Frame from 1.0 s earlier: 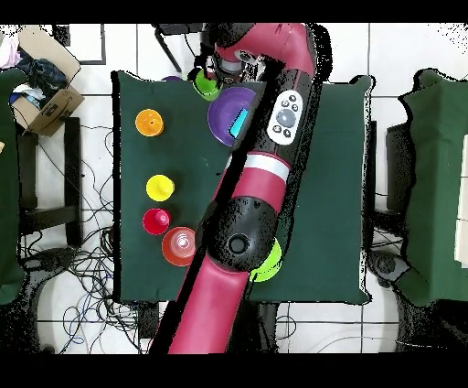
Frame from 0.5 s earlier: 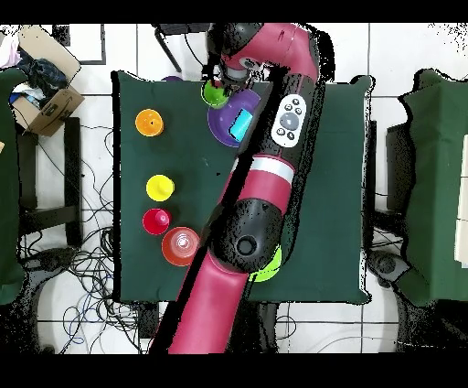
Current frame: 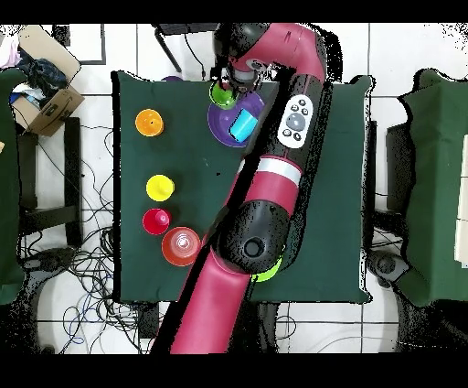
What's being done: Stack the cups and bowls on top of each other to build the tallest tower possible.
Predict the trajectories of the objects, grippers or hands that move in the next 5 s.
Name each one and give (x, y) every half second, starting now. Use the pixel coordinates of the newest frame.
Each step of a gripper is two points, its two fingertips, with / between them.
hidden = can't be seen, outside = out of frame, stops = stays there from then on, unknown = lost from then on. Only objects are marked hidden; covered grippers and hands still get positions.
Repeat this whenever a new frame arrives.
green cup: (224, 95) (230, 100) (235, 104) (230, 106) (226, 111) (225, 113) (225, 113) hidden (225, 113) hidden hidden
gripper: (236, 94)/(236, 94) (244, 100)/(244, 100) (239, 106)/(252, 107) (230, 107)/(244, 107) (212, 98)/(227, 98) (199, 90)/(215, 89) (197, 86)/(213, 85) (168, 101)/(186, 100) (144, 88)/(162, 86) (166, 83)/(183, 81) (177, 80)/(195, 79)

